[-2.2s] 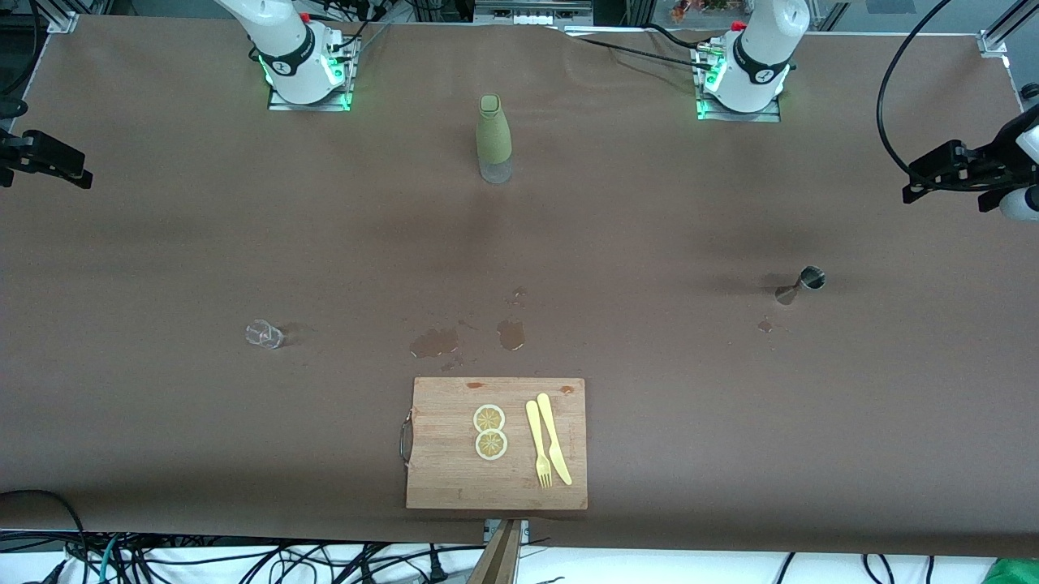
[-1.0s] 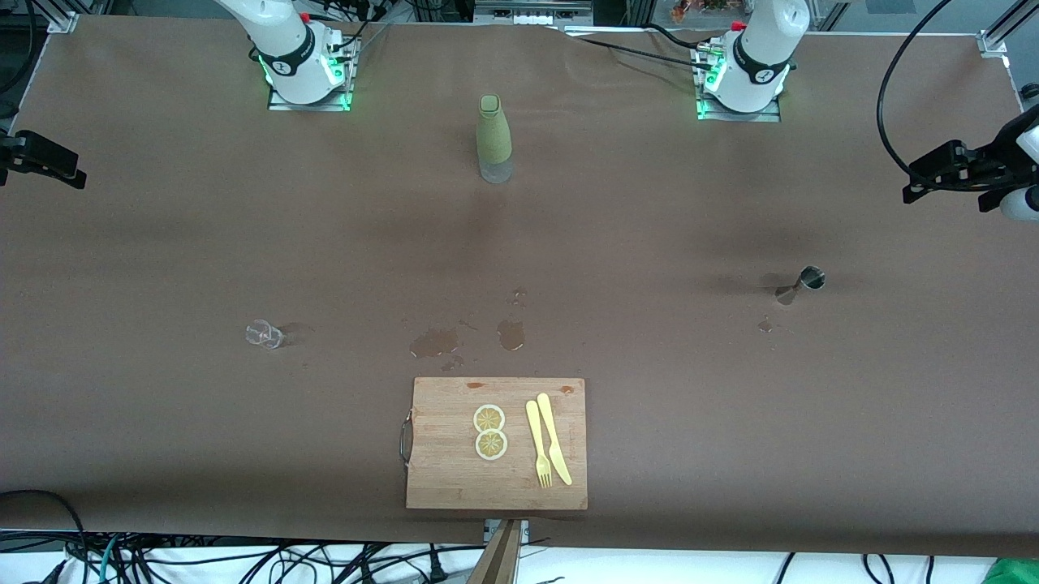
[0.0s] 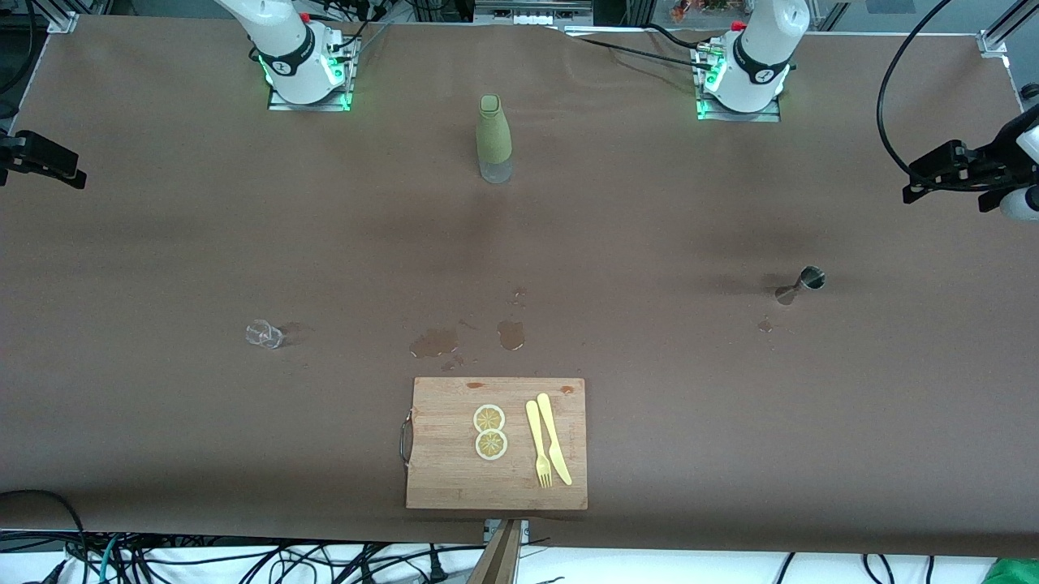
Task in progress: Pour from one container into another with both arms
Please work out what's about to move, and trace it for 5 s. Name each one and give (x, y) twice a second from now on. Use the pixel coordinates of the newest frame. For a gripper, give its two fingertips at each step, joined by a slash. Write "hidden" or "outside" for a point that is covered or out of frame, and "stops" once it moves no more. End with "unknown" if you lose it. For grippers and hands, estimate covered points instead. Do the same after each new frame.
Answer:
robot's left gripper: (907, 196)/(976, 203) (907, 196)/(976, 203) (907, 196)/(976, 203) (909, 196)/(978, 203) (911, 197)/(980, 203) (951, 215)/(1012, 238) (946, 231)/(978, 274) (899, 263)/(907, 307) (856, 280)/(857, 323) (824, 285)/(823, 326) (801, 280)/(797, 320)
robot's right gripper: (5, 178)/(79, 182) (5, 178)/(79, 182) (5, 178)/(79, 182) (5, 178)/(78, 182) (2, 178)/(76, 182) (2, 178)/(75, 182) (9, 185)/(82, 189) (51, 228)/(119, 228) (102, 256)/(163, 255) (131, 298)/(183, 279) (168, 336)/(195, 297)

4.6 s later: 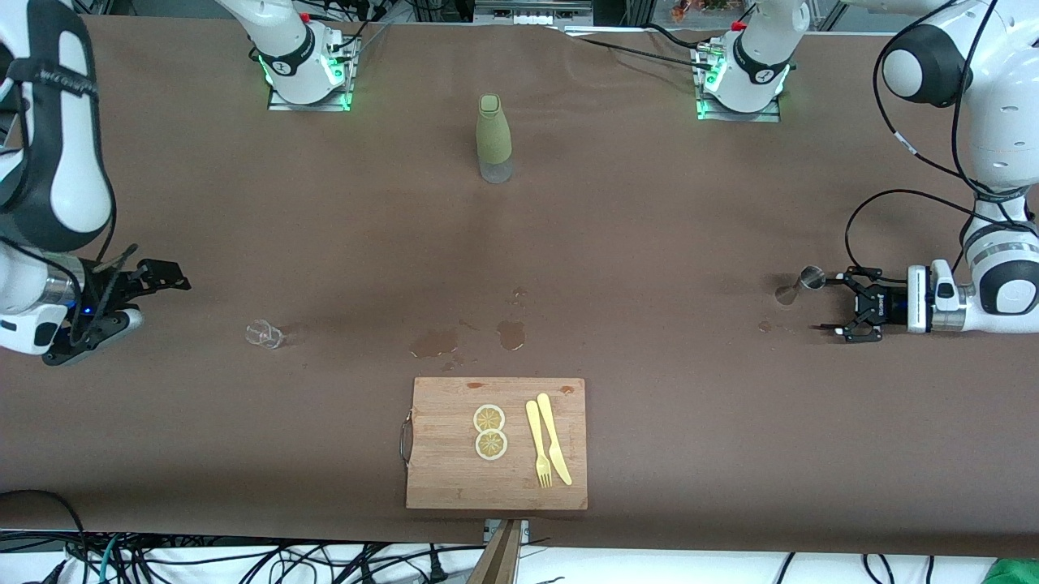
small clear glass: (265, 334) (265, 334) (265, 334) (265, 334) (265, 334) (265, 334) (265, 334) (268, 337) (272, 342) (276, 347) (305, 348)
steel jigger: (800, 286) (800, 286) (800, 286) (800, 286) (800, 286) (800, 285) (800, 284) (796, 285) (790, 286) (785, 287) (735, 301)
robot's left gripper: (820, 284)/(819, 325) (798, 277)/(793, 317) (796, 276)/(791, 313) (795, 274)/(790, 309) (796, 270)/(791, 302) (793, 274)/(789, 297) (792, 276)/(789, 294) (790, 279)/(789, 288) (790, 279)/(789, 288) (780, 283)/(778, 292) (731, 298)/(729, 307)
robot's right gripper: (139, 312)/(184, 286) (184, 343)/(206, 301) (223, 357)/(232, 313) (245, 361)/(254, 319) (265, 358)/(272, 316) (275, 359)/(282, 317) (284, 356)/(291, 318) (293, 348)/(297, 322) (292, 346)/(295, 333) (303, 355)/(304, 342) (332, 354)/(332, 341)

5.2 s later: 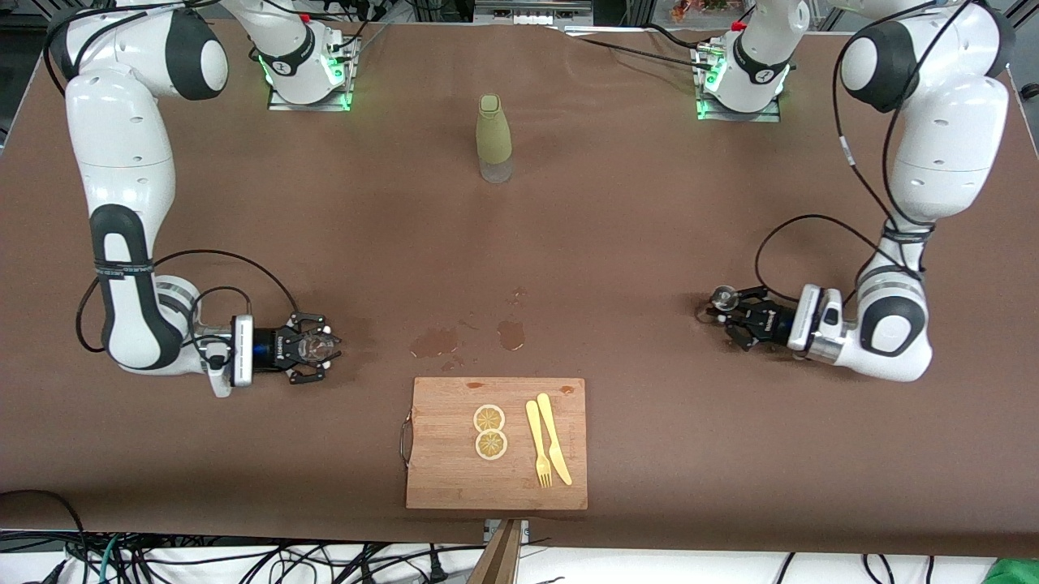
small clear glass: (317, 347) (350, 353) (398, 348) (431, 341) (445, 334) (454, 326) (459, 318) (461, 306) stops
steel jigger: (716, 305) (634, 312) (571, 317) (538, 323) (524, 329) (514, 332) (505, 334) (497, 339) (486, 337) (479, 330) (474, 327)
robot's left gripper: (711, 301)/(708, 310) (625, 308)/(622, 317) (565, 313)/(563, 323) (535, 321)/(534, 331) (527, 325)/(527, 335) (510, 326)/(510, 336) (508, 328)/(508, 338) (500, 335)/(501, 345) (491, 332)/(492, 343) (486, 329)/(487, 339) (477, 321)/(477, 331)
robot's right gripper: (346, 352)/(346, 339) (378, 358)/(377, 345) (429, 348)/(429, 336) (454, 338)/(454, 326) (468, 325)/(468, 313) (481, 310)/(481, 298) (479, 307)/(480, 295) (478, 294)/(479, 283) (475, 290)/(476, 279) stops

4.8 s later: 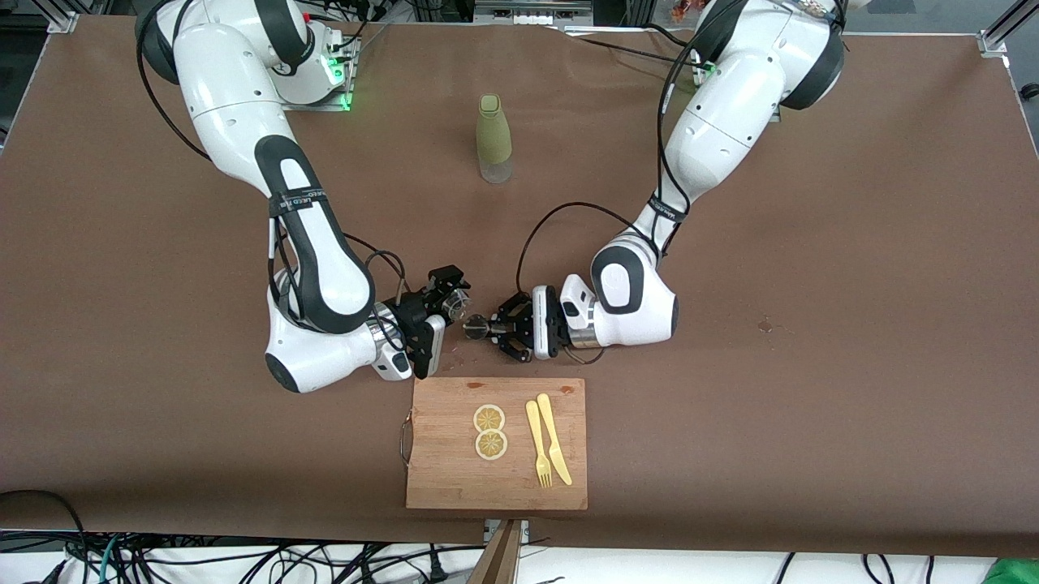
small clear glass: (458, 302) (458, 303) (458, 303) (459, 303) (454, 305) (439, 311) (370, 335) (312, 350) (283, 344) (281, 342) (278, 337)
steel jigger: (476, 328) (473, 325) (472, 324) (472, 324) (472, 324) (475, 325) (513, 327) (566, 325) (656, 311) (728, 300) (750, 300)
robot's left gripper: (481, 325)/(481, 335) (477, 321)/(477, 331) (477, 321)/(477, 331) (477, 321)/(477, 331) (477, 321)/(477, 331) (478, 322)/(479, 332) (496, 325)/(495, 335) (557, 323)/(555, 333) (651, 305)/(647, 315) (720, 294)/(716, 303) (743, 294)/(740, 303)
robot's right gripper: (469, 291)/(471, 280) (467, 290)/(470, 280) (469, 290)/(472, 281) (467, 289)/(471, 281) (469, 288)/(472, 279) (456, 301)/(457, 290) (418, 324)/(416, 312) (330, 354)/(329, 341) (308, 349)/(308, 337) stops

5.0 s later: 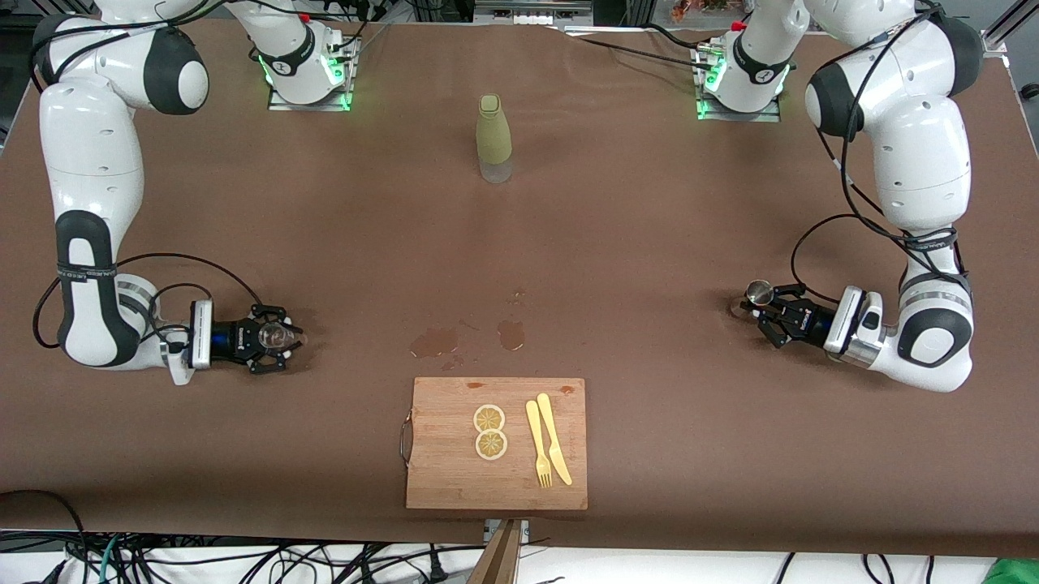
small clear glass: (278, 337) (269, 331) (260, 324) stops
robot's left gripper: (743, 294)/(740, 303) (740, 294)/(737, 303) (739, 296)/(736, 304) (745, 291)/(737, 311) (783, 291)/(771, 330) (867, 301)/(859, 345) (962, 278)/(971, 334) (988, 238)/(1033, 292) (906, 210)/(976, 230) (872, 207)/(938, 213) (865, 213)/(929, 215)
robot's right gripper: (307, 343)/(307, 330) (297, 311)/(295, 298) (285, 315)/(283, 300) (290, 330)/(288, 312) (290, 342)/(287, 304) (260, 349)/(258, 307) (209, 349)/(208, 303) (154, 348)/(158, 301) (104, 305)/(134, 275) (92, 235)/(151, 228) (63, 204)/(130, 200)

